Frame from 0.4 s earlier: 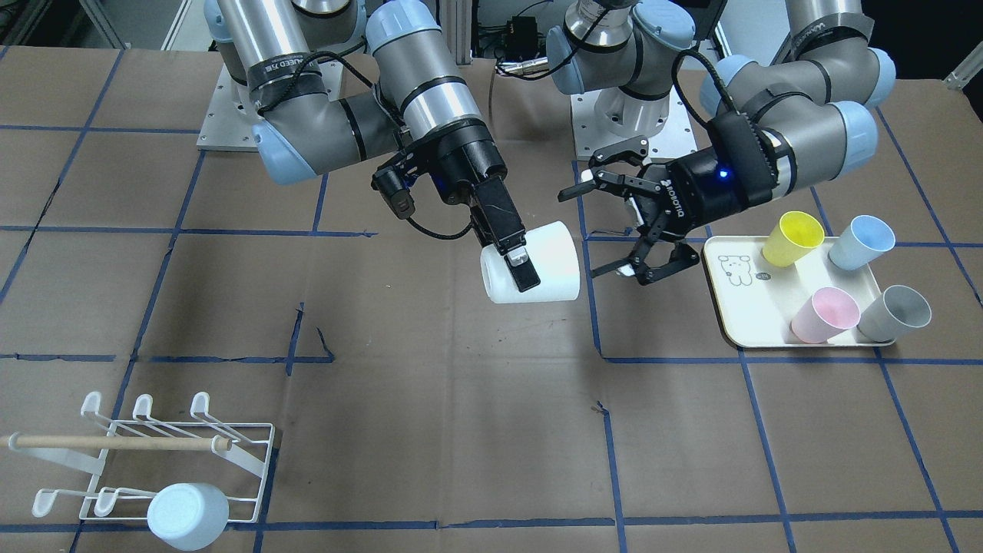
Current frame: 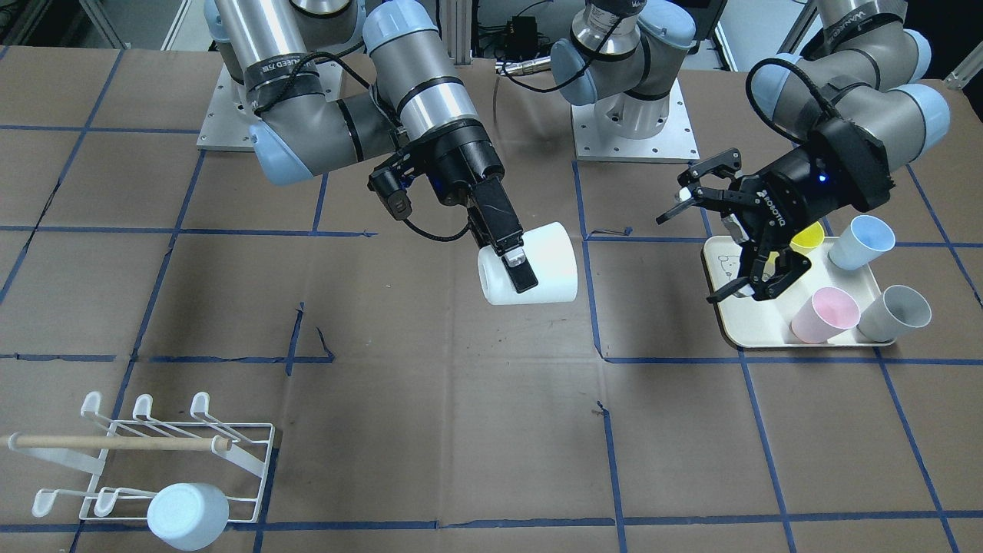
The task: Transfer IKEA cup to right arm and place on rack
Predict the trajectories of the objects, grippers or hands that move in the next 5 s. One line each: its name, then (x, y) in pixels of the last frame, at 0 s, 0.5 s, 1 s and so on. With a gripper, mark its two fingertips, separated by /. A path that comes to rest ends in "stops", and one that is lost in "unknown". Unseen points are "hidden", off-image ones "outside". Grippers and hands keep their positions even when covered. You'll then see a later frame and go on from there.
white cup: (527, 266) (370, 314) (214, 362) (72, 410) (38, 465) (9, 514) (21, 510) (33, 505) (48, 506) (63, 507) (71, 507)
robot's left gripper: (706, 297)/(661, 224) (769, 321)/(712, 263) (779, 346)/(712, 317) (746, 304)/(675, 299) (725, 223)/(653, 224) (723, 212)/(649, 214) (724, 215)/(650, 218) (716, 230)/(645, 233) stops
robot's right gripper: (531, 290)/(525, 299) (450, 323)/(444, 335) (298, 378)/(268, 392) (90, 435)/(20, 436) outside (13, 543)/outside (36, 550)/outside (61, 534)/outside (69, 524)/outside (41, 508)/outside (61, 404)/outside

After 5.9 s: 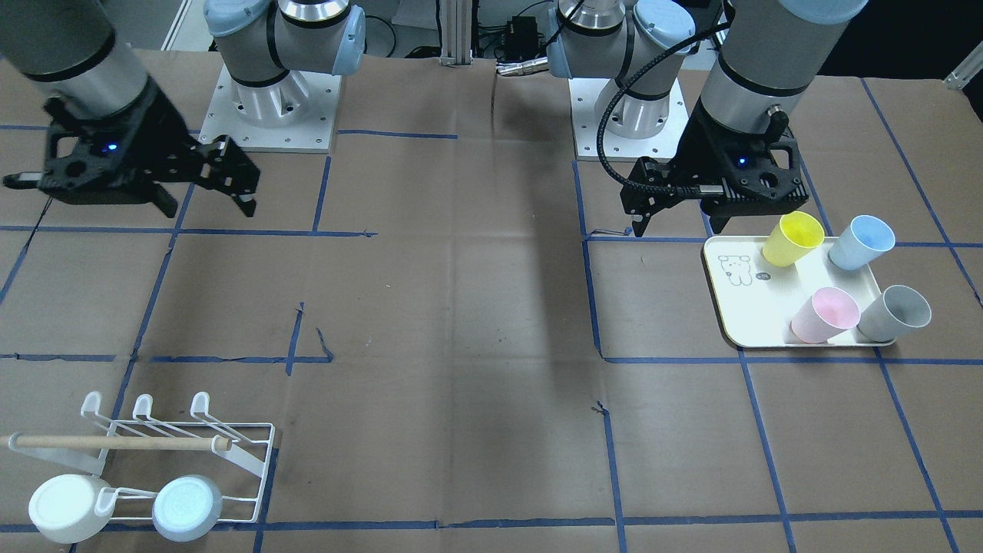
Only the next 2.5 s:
robot's right gripper: (258, 211)/(187, 212) (325, 180)/(250, 180) (321, 178)/(245, 176) (315, 179)/(239, 177) stops

